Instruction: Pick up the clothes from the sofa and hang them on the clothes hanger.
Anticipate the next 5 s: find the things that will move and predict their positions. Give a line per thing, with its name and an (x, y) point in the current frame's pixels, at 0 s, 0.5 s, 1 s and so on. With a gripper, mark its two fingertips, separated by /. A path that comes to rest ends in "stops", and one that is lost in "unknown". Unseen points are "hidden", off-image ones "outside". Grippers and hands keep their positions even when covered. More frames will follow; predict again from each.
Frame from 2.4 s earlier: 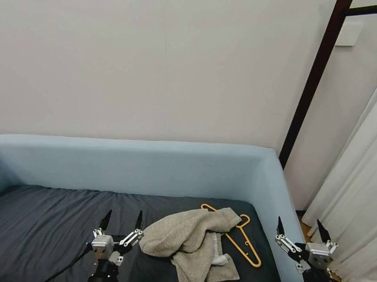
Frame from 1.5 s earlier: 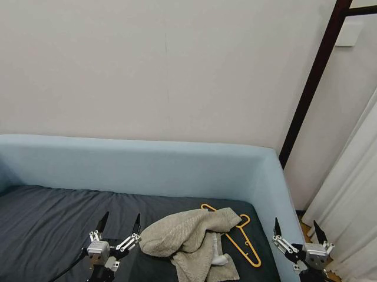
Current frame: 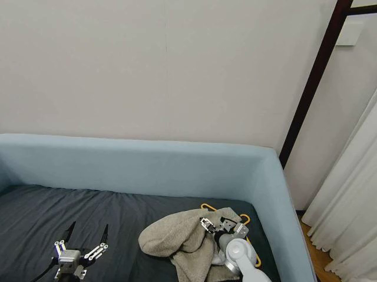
beige knit jacket: (191, 241) (191, 241) (191, 241) (190, 229) (207, 200) (217, 170) (198, 170) (178, 170) (167, 183) (169, 214) (171, 235)
robot's left gripper: (76, 224)/(106, 227) (76, 224)/(106, 226) (75, 225)/(106, 227) (75, 222)/(107, 224) (80, 222)/(110, 224) (81, 223)/(111, 224) (81, 224)/(111, 224) (72, 225)/(103, 224) (73, 231)/(103, 231) (77, 233)/(106, 233) (80, 233)/(109, 233)
robot's right gripper: (215, 232)/(203, 219) (208, 232)/(200, 225) (206, 226)/(205, 225) (210, 175)/(210, 175) (229, 98)/(229, 98) (245, 20)/(245, 20) outside outside (212, 104)/(211, 104) (233, 182)/(233, 182) (248, 178)/(248, 178)

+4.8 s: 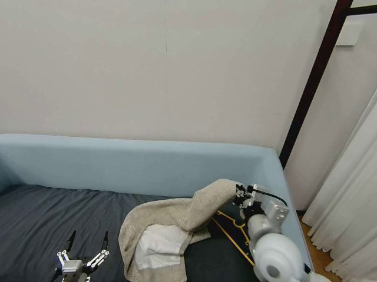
beige knit jacket: (170, 233) (174, 237) (177, 241) (180, 244) (180, 244) (181, 244) (181, 244) (181, 244) (180, 244) (175, 238) (166, 219)
robot's left gripper: (77, 234)/(106, 233) (82, 233)/(110, 233) (69, 239)/(99, 238) (75, 240)/(105, 239) (79, 238)/(108, 238) (65, 238)/(95, 236) (69, 239)/(99, 237) (68, 240)/(98, 238) (69, 240)/(99, 238) (72, 237)/(101, 236) (73, 237)/(102, 236)
robot's right gripper: (237, 186)/(237, 186) (248, 178)/(247, 178) (235, 182)/(235, 182) (248, 197)/(238, 196) (215, 212)/(197, 222) (202, 230)/(188, 247) (199, 234)/(196, 258) (195, 230)/(197, 247) (195, 241)/(195, 246) (180, 230)/(180, 230) (170, 164)/(170, 164)

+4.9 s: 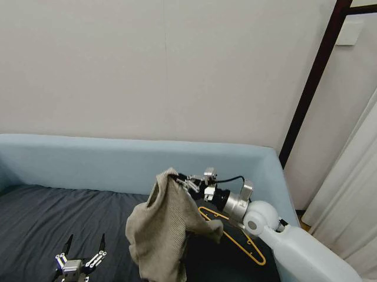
beige knit jacket: (166, 226) (170, 193) (156, 216) (155, 242) (164, 241) (163, 243) (163, 243) (163, 243) (163, 243) (163, 243) (165, 236)
robot's left gripper: (74, 237)/(103, 236) (73, 238)/(102, 236) (72, 240)/(101, 238) (73, 241)/(103, 238) (77, 240)/(106, 238) (74, 240)/(102, 238) (74, 239)/(103, 237) (74, 240)/(102, 237) (73, 240)/(102, 238) (72, 240)/(101, 237) (82, 242)/(109, 239)
robot's right gripper: (172, 175)/(172, 175) (165, 103)/(165, 103) (165, 126)/(165, 126) (193, 221)/(193, 221) (224, 212)/(219, 214) (222, 224)/(205, 216) (199, 238)/(184, 223) (199, 242)/(184, 227) (199, 235)/(192, 228) (199, 233)/(199, 233) (213, 188)/(213, 188)

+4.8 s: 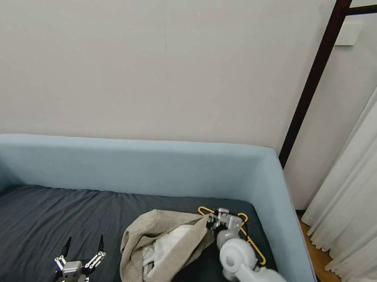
beige knit jacket: (164, 244) (166, 230) (164, 232) (164, 232) (164, 232) (165, 231) (166, 227) (166, 195) (153, 195) (159, 215) (165, 235)
robot's left gripper: (72, 240)/(101, 237) (106, 240)/(130, 245) (126, 238)/(145, 248) (133, 238)/(151, 247) (136, 238)/(151, 245) (141, 239)/(147, 242) (136, 225)/(136, 225) (99, 146)/(99, 146) (88, 129)/(88, 130) (118, 200)/(118, 200) (119, 200)/(120, 200)
robot's right gripper: (210, 220)/(210, 220) (206, 181)/(206, 181) (200, 180)/(200, 180) (201, 180)/(201, 180) (201, 181)/(201, 181) (202, 181)/(201, 181) (209, 173)/(209, 173) (222, 140)/(222, 140) (237, 139)/(237, 139) (215, 212)/(215, 212) (227, 220)/(220, 222)

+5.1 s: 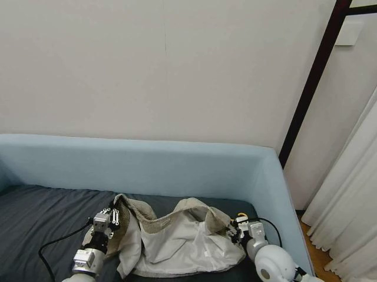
yellow clothes hanger: (234, 234) (234, 234) (234, 234) (235, 233) (237, 231) (228, 211) (216, 186) (201, 197) (196, 216) (191, 220) (185, 215)
robot's left gripper: (118, 198)/(118, 198) (119, 195)/(119, 195) (117, 196)/(117, 196) (117, 196)/(117, 196) (118, 196)/(118, 196) (120, 195)/(120, 195) (116, 194)/(116, 194) (117, 192)/(118, 192) (119, 192)/(119, 192) (124, 194)/(124, 194) (138, 205)/(138, 205)
robot's right gripper: (236, 227)/(226, 228) (254, 228)/(238, 235) (251, 223)/(236, 231) (251, 229)/(241, 236) (249, 235)/(247, 236) (249, 203)/(248, 203) (241, 171)/(241, 171) (213, 199)/(213, 200) (211, 211)/(211, 212) (208, 215)/(208, 216) (204, 212)/(203, 213)

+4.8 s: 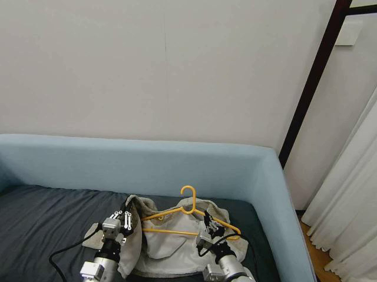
yellow clothes hanger: (188, 219) (180, 211) (179, 213) (179, 214) (178, 216) (178, 228) (183, 225) (200, 222) (197, 227) (185, 222) (190, 220)
robot's left gripper: (130, 199)/(130, 199) (148, 212)/(148, 213) (138, 217)/(138, 217) (153, 217)/(153, 217) (168, 229)/(168, 229) (171, 237)/(172, 237) (175, 227)/(175, 227) (172, 228)/(172, 228) (181, 234)/(181, 234) (191, 240)/(191, 240) (184, 237)/(184, 237)
robot's right gripper: (206, 215)/(206, 215) (197, 208)/(197, 209) (204, 209)/(203, 210) (198, 220)/(197, 221) (198, 209)/(197, 210) (196, 225)/(195, 225) (200, 219)/(200, 219) (218, 219)/(217, 220) (213, 226)/(212, 227) (200, 217)/(199, 218) (207, 210)/(206, 211)

